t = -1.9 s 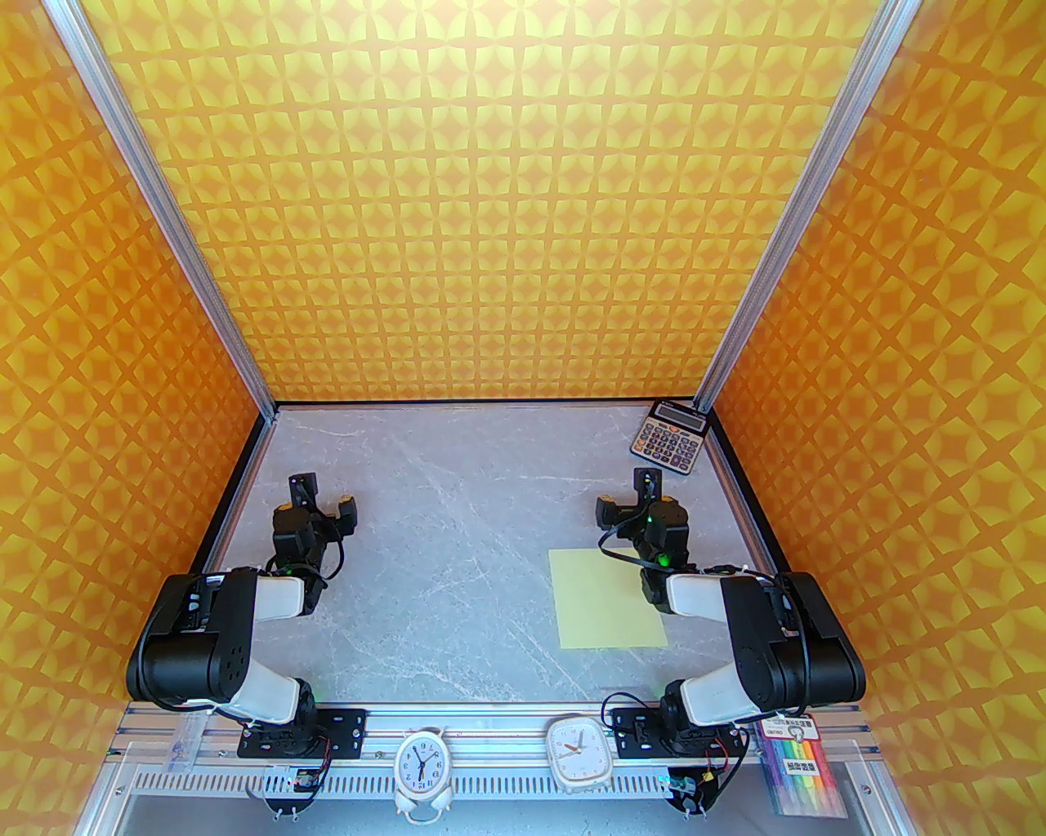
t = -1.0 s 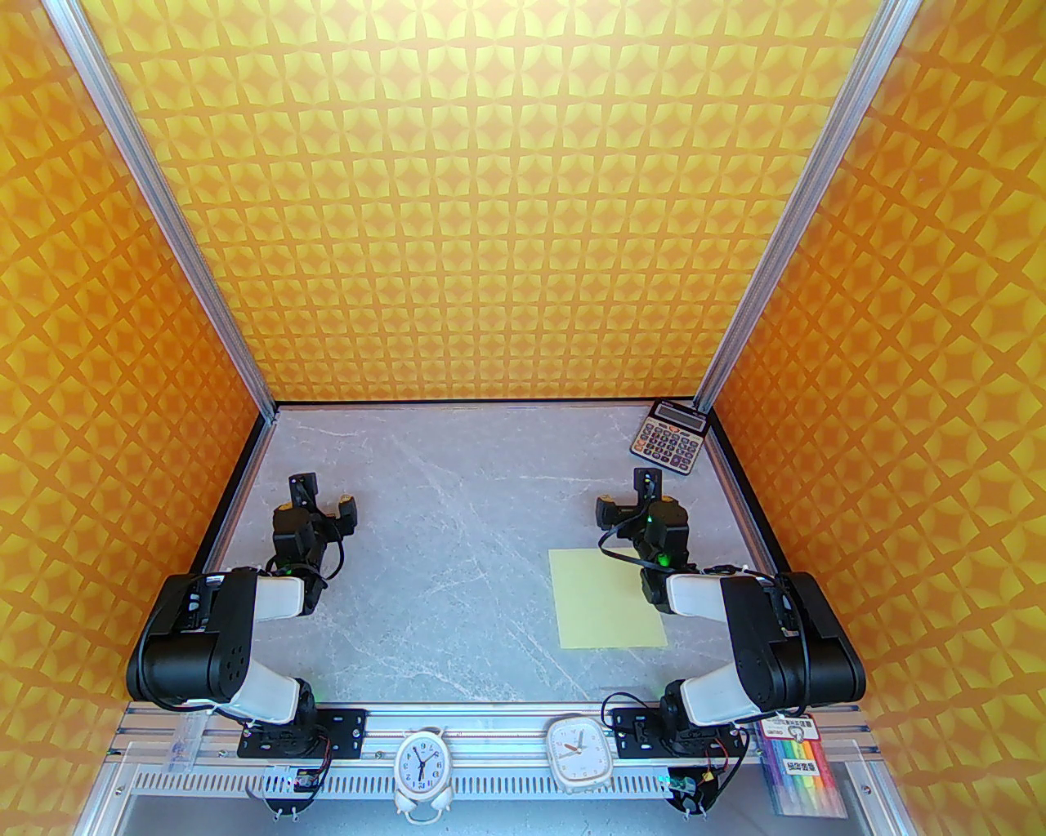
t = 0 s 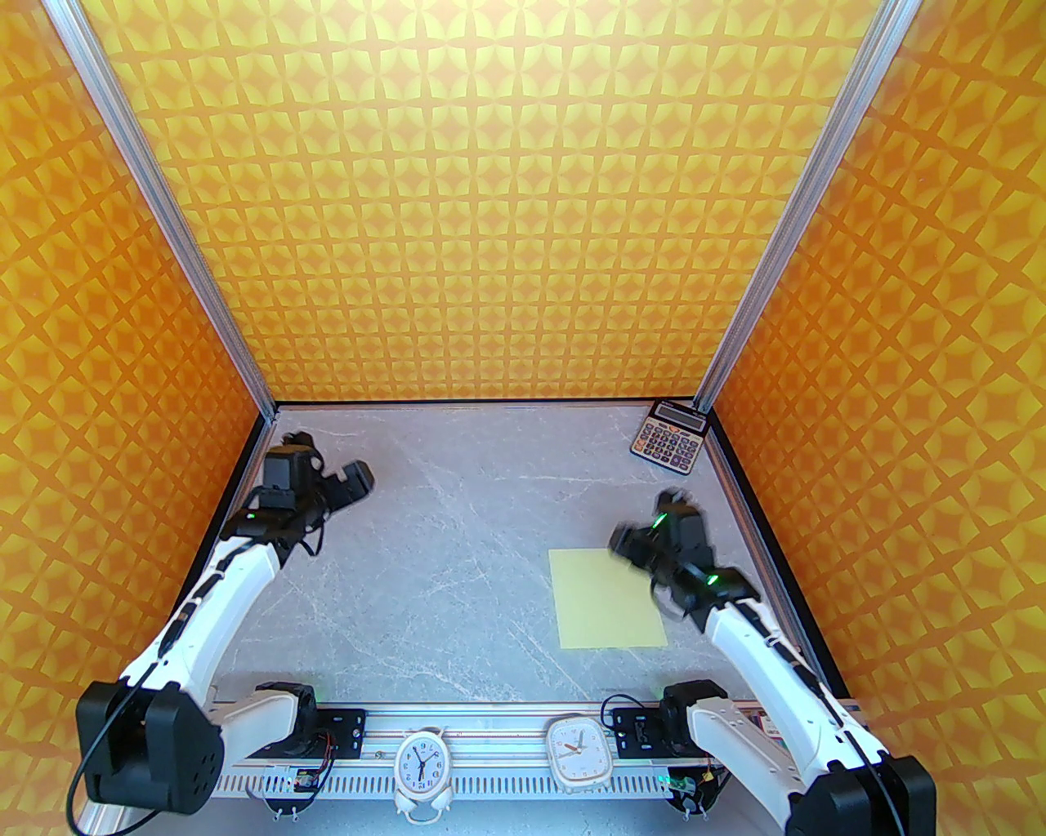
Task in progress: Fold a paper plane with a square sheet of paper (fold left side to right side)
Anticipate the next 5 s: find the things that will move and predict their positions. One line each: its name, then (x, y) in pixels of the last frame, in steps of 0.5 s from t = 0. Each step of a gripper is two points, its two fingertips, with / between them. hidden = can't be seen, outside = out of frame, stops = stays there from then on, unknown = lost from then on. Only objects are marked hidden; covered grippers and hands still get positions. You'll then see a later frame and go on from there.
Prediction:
yellow square paper: (606, 598) (595, 591) (517, 568) (517, 568) (512, 561) (500, 550) (500, 550) (500, 550) (505, 549) (510, 545) (513, 537)
left gripper: (350, 488)/(350, 488) (361, 516)/(361, 516) (369, 531)/(369, 531) (407, 540)/(407, 540) (425, 542)/(425, 542) (441, 544)/(441, 544) (454, 541)/(454, 541) (457, 539)/(457, 539) (468, 548)/(468, 548) (461, 558)/(472, 542) (471, 534)/(489, 514)
right gripper: (623, 549)/(623, 549) (590, 606)/(590, 606) (500, 568)/(500, 568) (528, 573)/(528, 573) (536, 558)/(536, 558) (534, 532)/(534, 532) (537, 538)/(537, 538) (535, 555)/(535, 555) stops

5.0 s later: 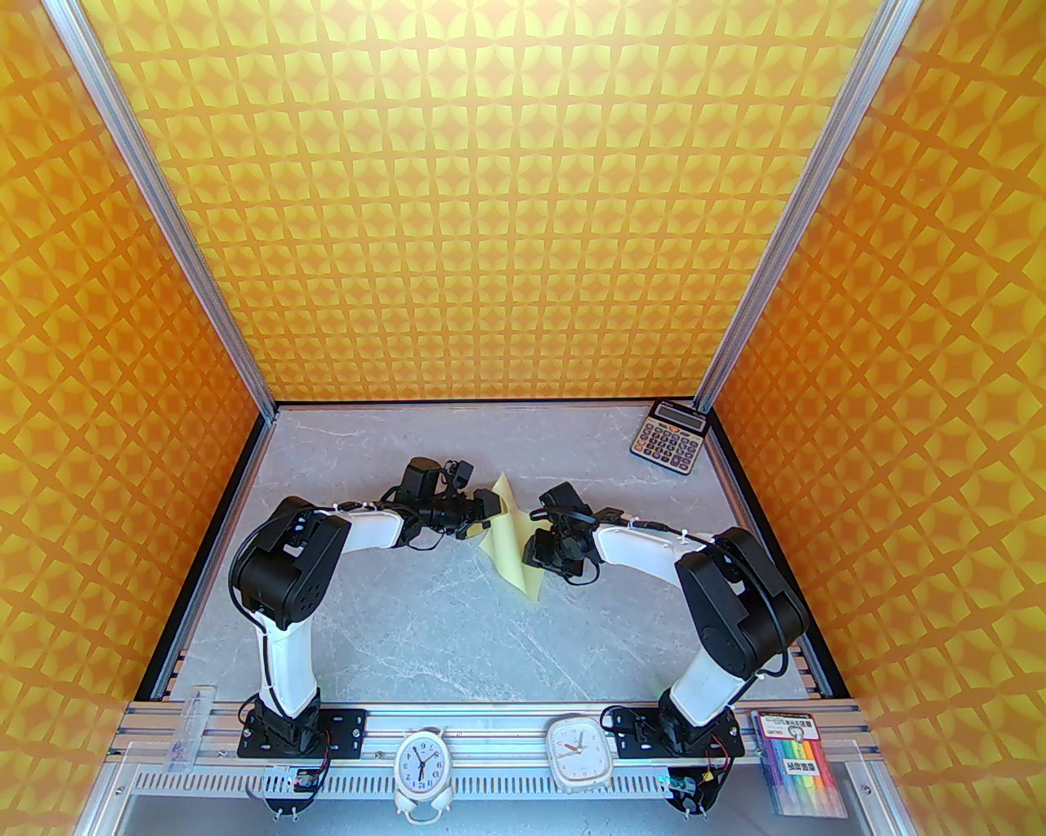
left gripper: (471, 534)/(489, 514) (467, 514)/(495, 495) (467, 527)/(495, 511) (465, 528)/(486, 515) (462, 529)/(476, 519) (462, 528)/(471, 523) (477, 526)/(479, 524) (510, 532)/(512, 530) (527, 535)/(529, 533) stops

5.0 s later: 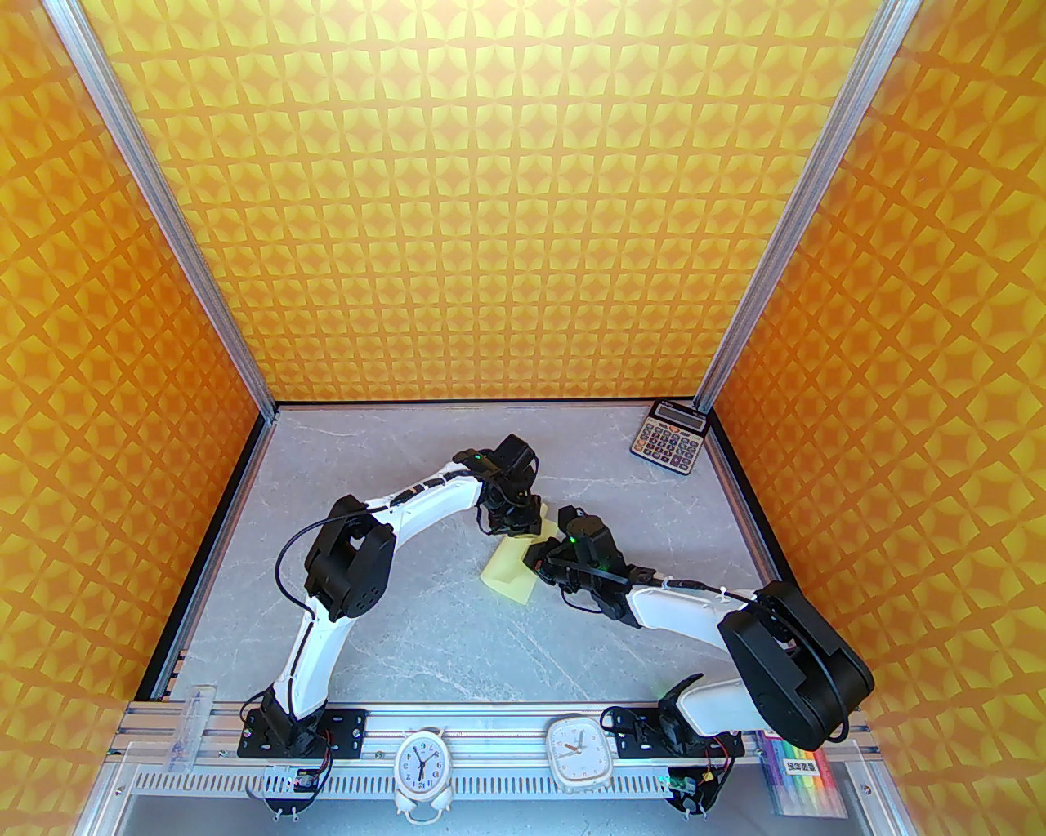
left gripper: (529, 536)/(533, 532) (479, 516)/(494, 508) (484, 534)/(502, 524) (485, 550)/(504, 538) (487, 555)/(506, 542) (491, 555)/(511, 545) (494, 555)/(513, 546) stops
right gripper: (531, 560)/(531, 560) (541, 557)/(541, 557) (541, 562)/(541, 562) (538, 562)/(538, 562) (546, 555)/(546, 555) (558, 548)/(558, 548) stops

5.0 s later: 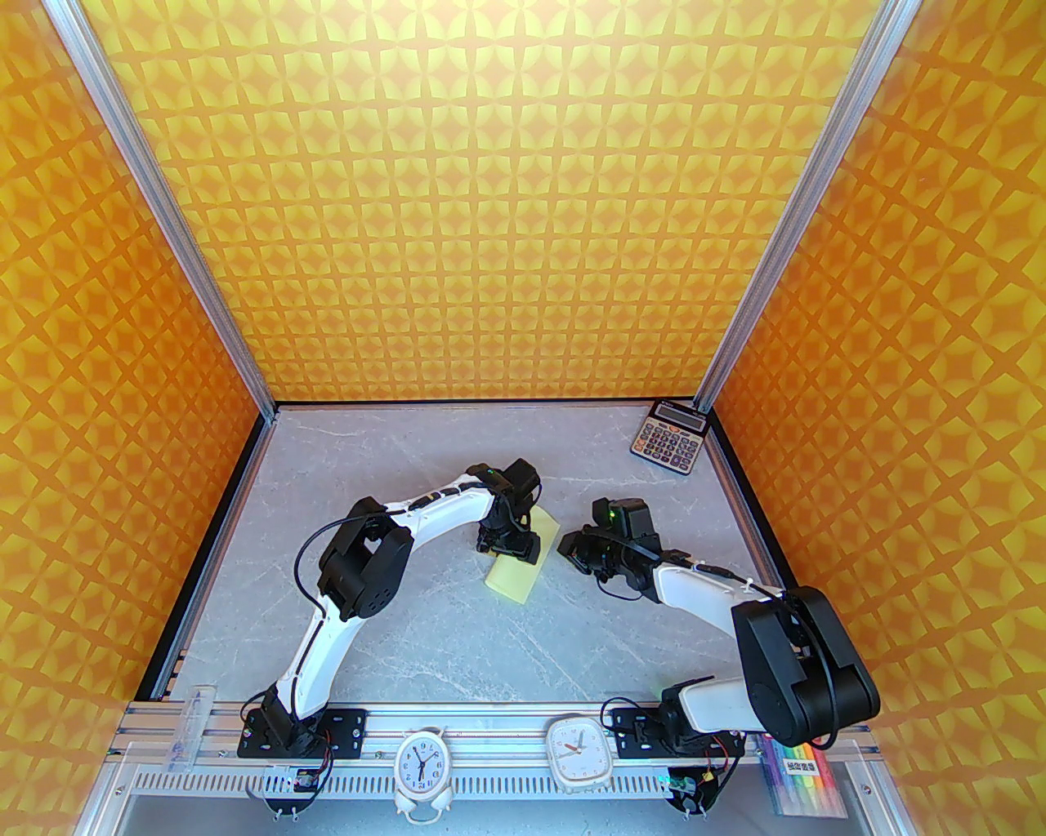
right gripper: (564, 550)/(564, 550) (557, 554)/(557, 554) (549, 549)/(549, 549) (549, 553)/(549, 553) (549, 554)/(549, 554) (549, 554)/(549, 554) (550, 547)/(550, 547) (546, 545)/(546, 545) (541, 555)/(541, 555) (544, 532)/(544, 532) (547, 533)/(547, 533)

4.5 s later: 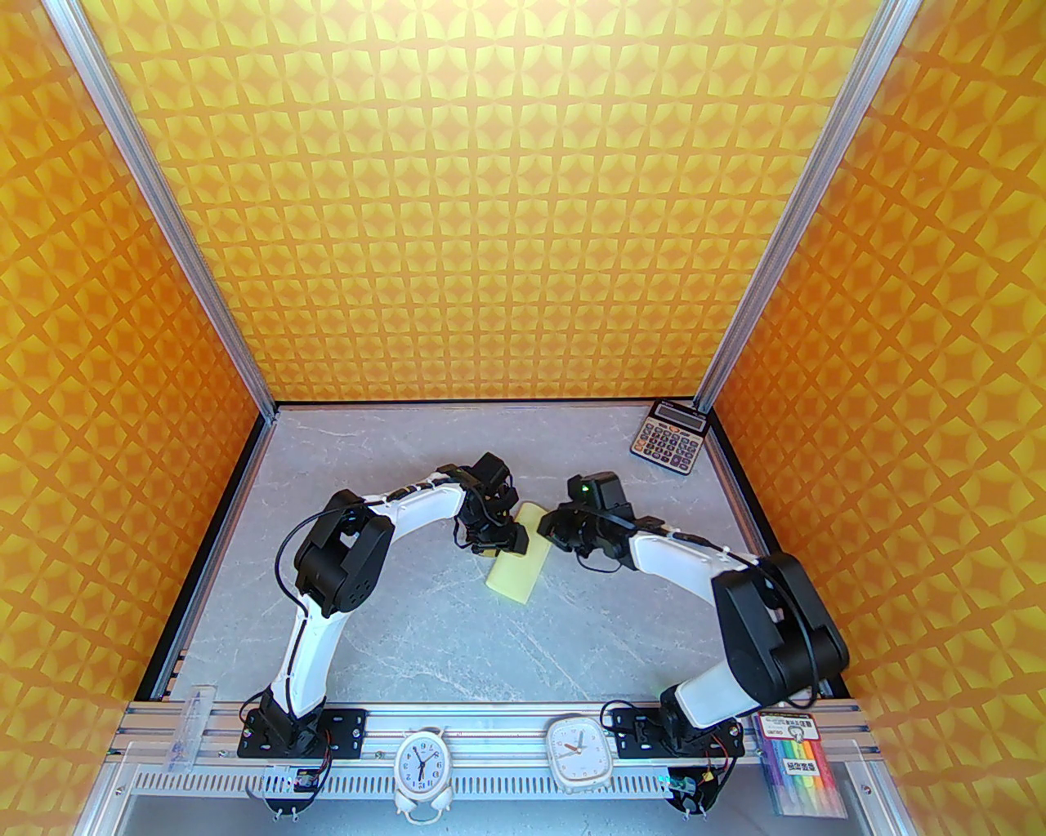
right gripper: (544, 532)/(544, 532) (547, 533)/(547, 533) (550, 533)/(550, 533) (551, 535)/(551, 535) (547, 543)/(547, 543) (542, 550)/(542, 550) stops

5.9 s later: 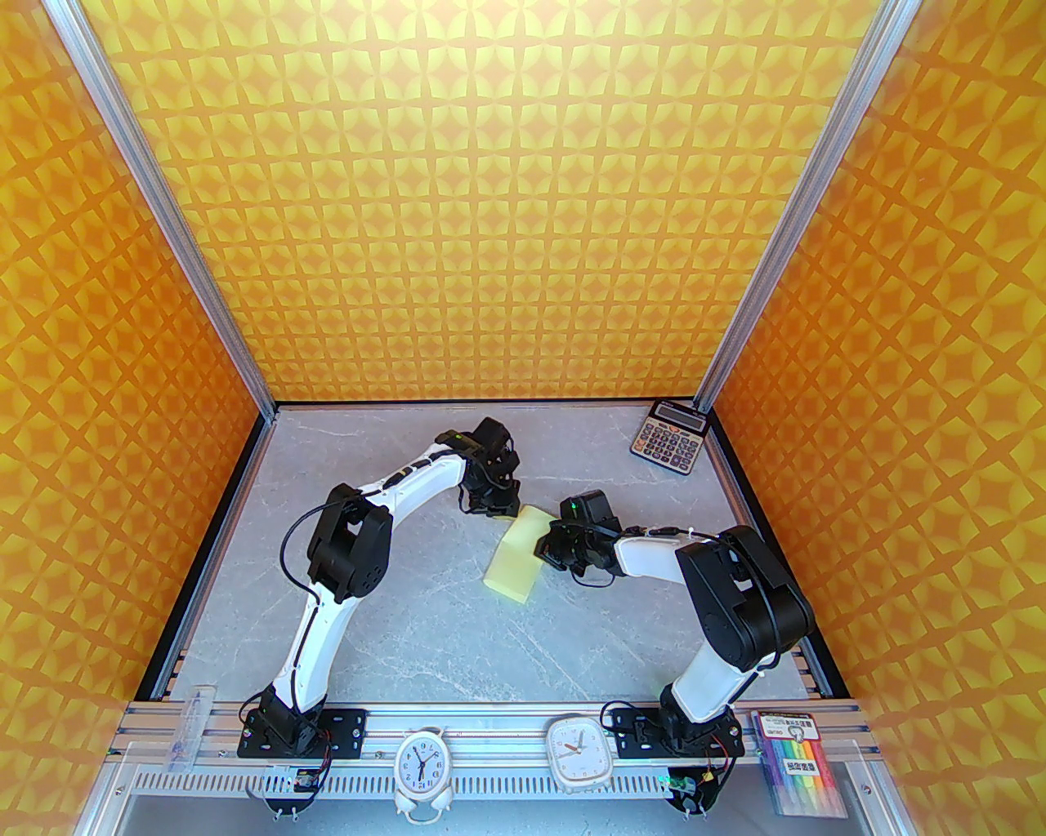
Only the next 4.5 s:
left gripper: (499, 518)/(502, 516) (503, 526)/(506, 524) (509, 524)/(512, 523) (504, 521)/(507, 519) (493, 523)/(496, 521) (490, 540)/(493, 538) (487, 557)/(490, 555) (482, 569)/(485, 568) (481, 573)/(484, 571) (486, 560)/(489, 558)

